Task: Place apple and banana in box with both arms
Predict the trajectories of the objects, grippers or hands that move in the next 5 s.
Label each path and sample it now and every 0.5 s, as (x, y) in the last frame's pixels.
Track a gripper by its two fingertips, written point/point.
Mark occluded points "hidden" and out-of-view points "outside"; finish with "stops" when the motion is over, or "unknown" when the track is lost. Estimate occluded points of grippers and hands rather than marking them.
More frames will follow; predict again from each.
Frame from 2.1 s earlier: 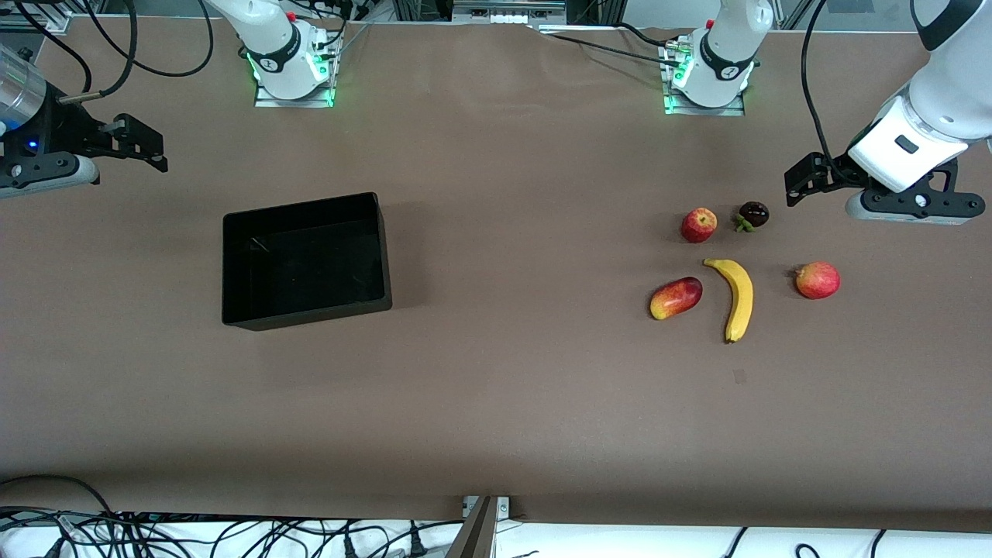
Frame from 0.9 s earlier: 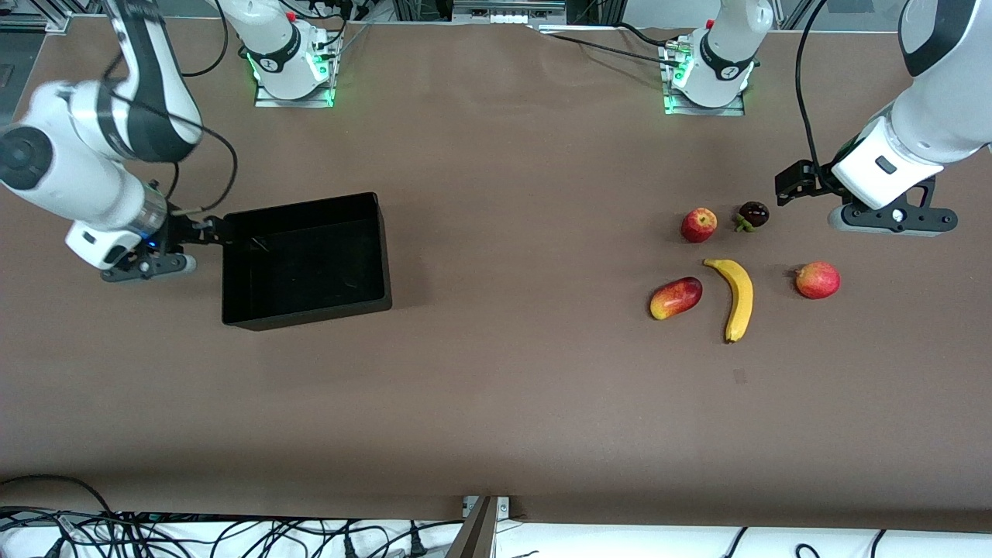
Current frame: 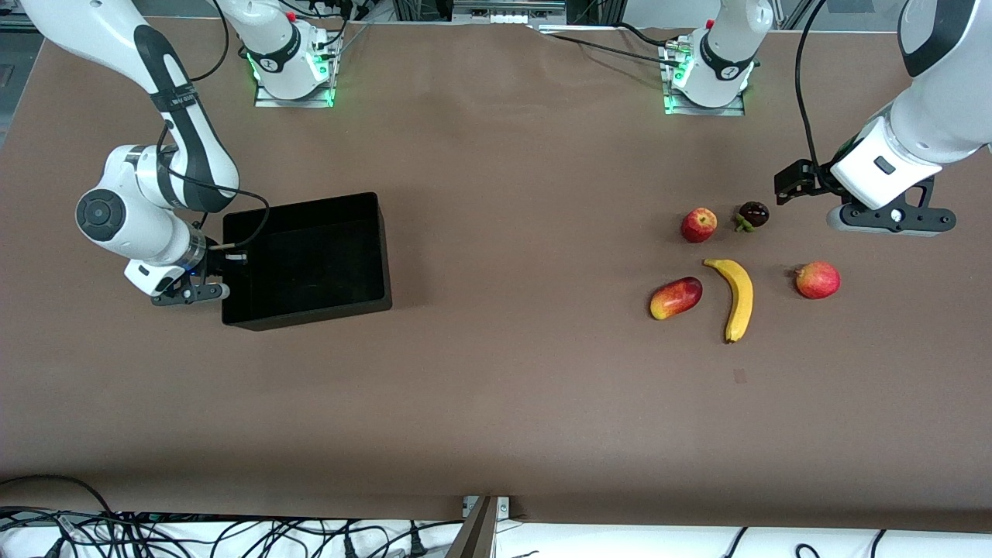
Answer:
black box: (307, 260) (309, 270) (394, 276) (516, 267) (538, 265) stops
robot's left gripper: (781, 199)/(840, 203) (780, 199)/(840, 203) (780, 197)/(839, 201) (777, 198)/(836, 202) (763, 198)/(819, 203) (723, 220)/(771, 225) (695, 221)/(736, 225) (680, 227)/(715, 231) (684, 234)/(713, 238) (642, 233)/(676, 232) (566, 249)/(596, 245)
robot's right gripper: (228, 274)/(245, 271) (229, 281)/(231, 280) (300, 281)/(302, 281) (442, 258)/(444, 258) (468, 258)/(470, 258) (461, 266)/(478, 266) (329, 270)/(380, 271) (158, 218)/(215, 214) (129, 199)/(187, 196) (141, 199)/(200, 194) (138, 199)/(199, 193)

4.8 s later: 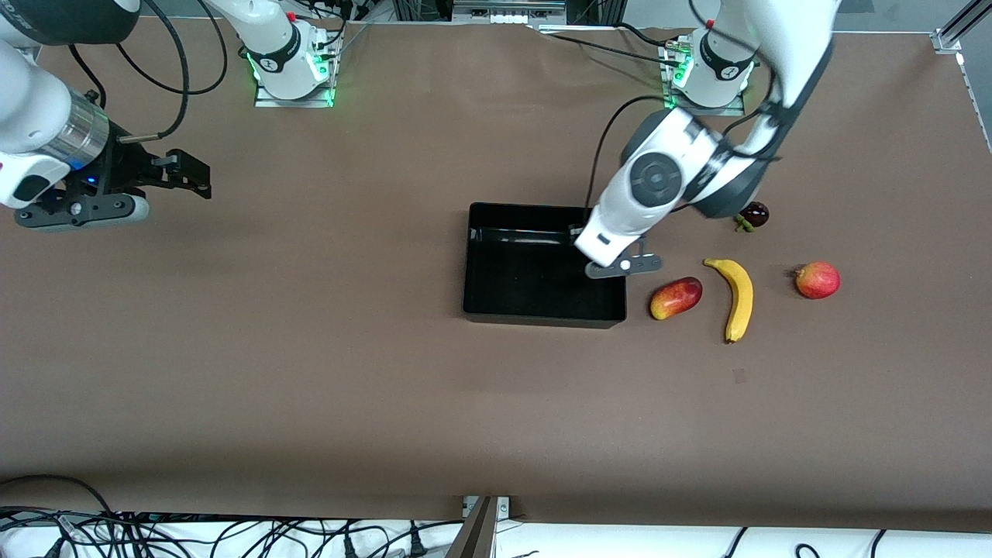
yellow banana: (738, 298) (738, 298) (738, 298) (738, 298) (738, 298) (741, 299) (706, 278) (594, 258) (531, 262) stops
robot's left gripper: (579, 242)/(611, 238) (555, 252)/(592, 245) (617, 263)/(663, 257) (724, 288)/(769, 296) (721, 305)/(754, 315) (735, 308)/(749, 313) (721, 291)/(737, 297) (565, 257)/(579, 265) (525, 266)/(538, 273) (531, 272)/(565, 287) (650, 264)/(705, 272)

